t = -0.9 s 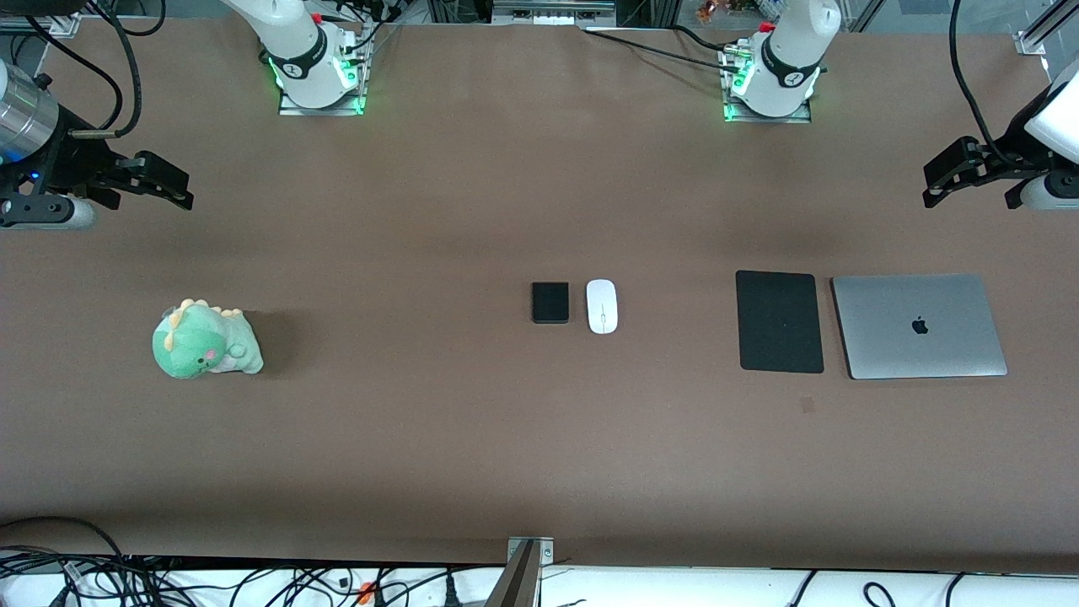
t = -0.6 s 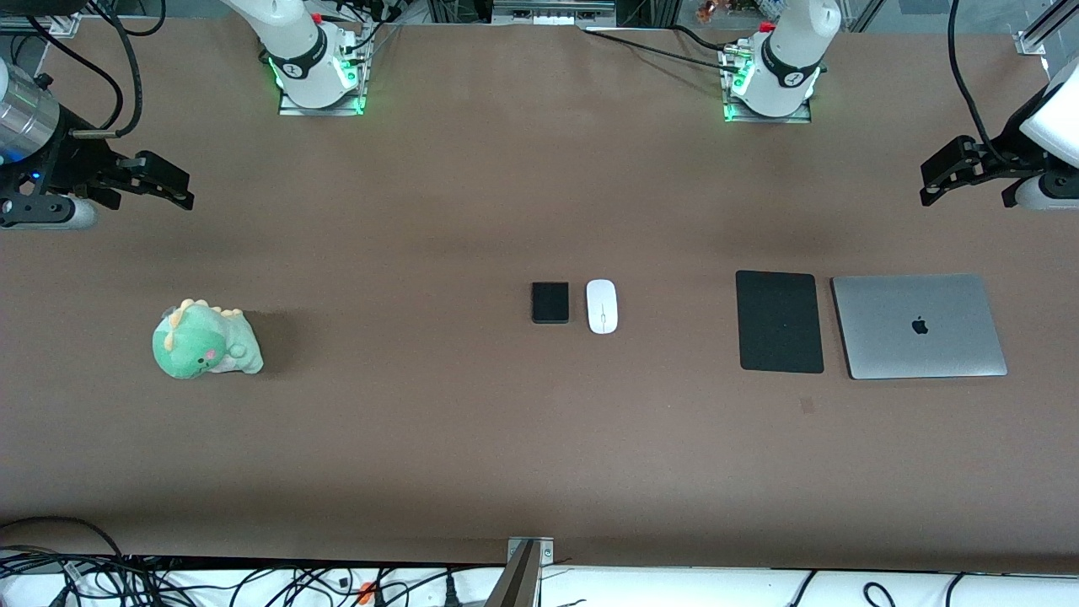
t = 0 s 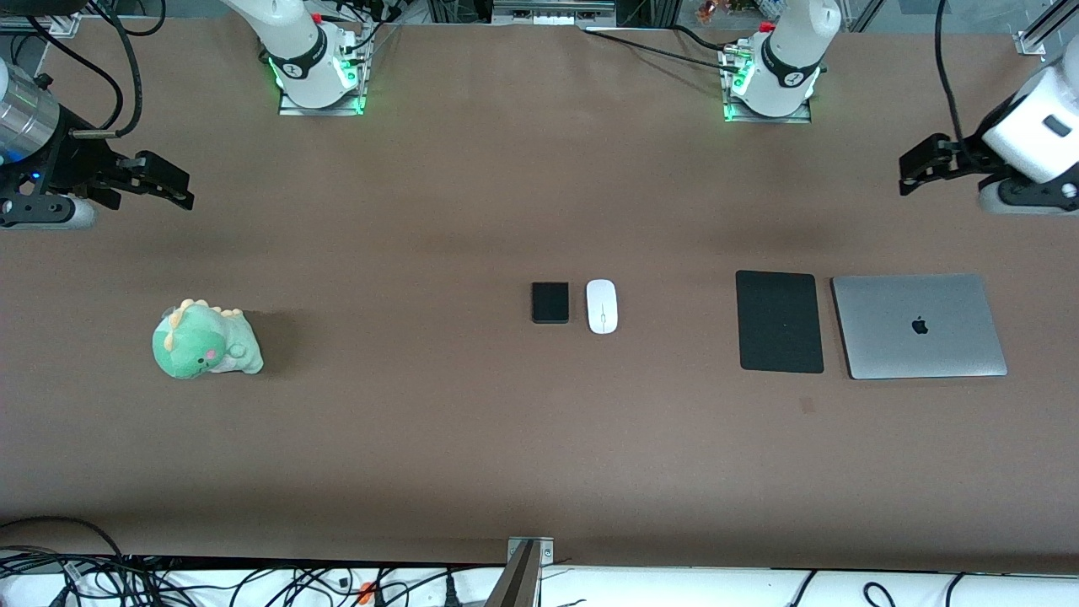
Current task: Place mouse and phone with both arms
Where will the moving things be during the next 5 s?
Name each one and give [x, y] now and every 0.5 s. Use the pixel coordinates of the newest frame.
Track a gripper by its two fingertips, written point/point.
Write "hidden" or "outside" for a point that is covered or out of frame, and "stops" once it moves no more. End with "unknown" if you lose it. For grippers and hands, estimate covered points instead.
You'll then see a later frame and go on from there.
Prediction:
white computer mouse: [602, 305] [602, 305] [602, 305] [602, 305] hidden hidden hidden hidden hidden [782, 317] [780, 319]
robot's left gripper: [905, 189]/[977, 190] [809, 212]/[872, 223] [688, 265]/[742, 275] [608, 292]/[657, 296] [581, 299]/[625, 300] [580, 306]/[622, 306] [586, 308]/[613, 308] [638, 305]/[668, 303] [762, 310]/[795, 310] [771, 315]/[800, 317] [761, 321]/[791, 323]
robot's right gripper: [121, 203]/[188, 204] [121, 203]/[188, 204] [122, 203]/[188, 204] [122, 203]/[188, 204] [122, 203]/[188, 204] [125, 203]/[191, 203] [124, 204]/[191, 204] [141, 213]/[206, 211] [271, 249]/[331, 243] [414, 287]/[465, 288] [510, 290]/[553, 294]

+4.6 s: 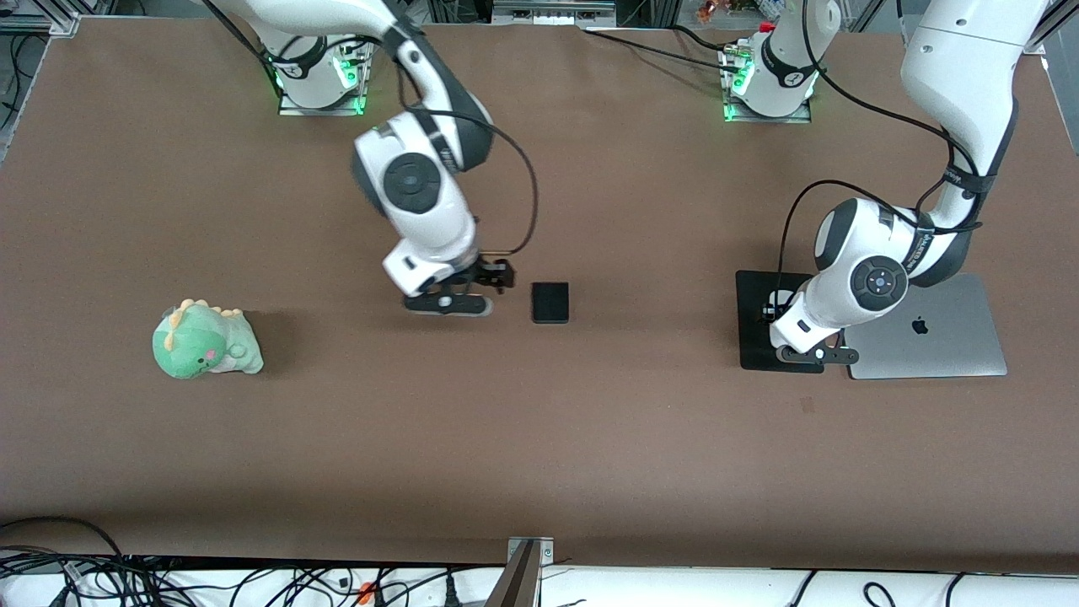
small black phone: [550, 302] [550, 302] [550, 302] [550, 302] [545, 308] [496, 324] [394, 326] [335, 319] [323, 317] stops
robot's left gripper: [766, 319]/[795, 320] [760, 321]/[796, 323] [797, 306]/[850, 308] [851, 256]/[918, 262] [906, 220]/[979, 226] [896, 213]/[969, 219] stops
robot's right gripper: [448, 288]/[497, 291] [517, 290]/[559, 295] [526, 295]/[568, 301] [530, 296]/[571, 301] [532, 300]/[567, 303] [476, 324]/[514, 324] [371, 329]/[410, 326] [317, 314]/[354, 310] [294, 314]/[331, 313] [296, 314]/[335, 314] [274, 300]/[321, 301]

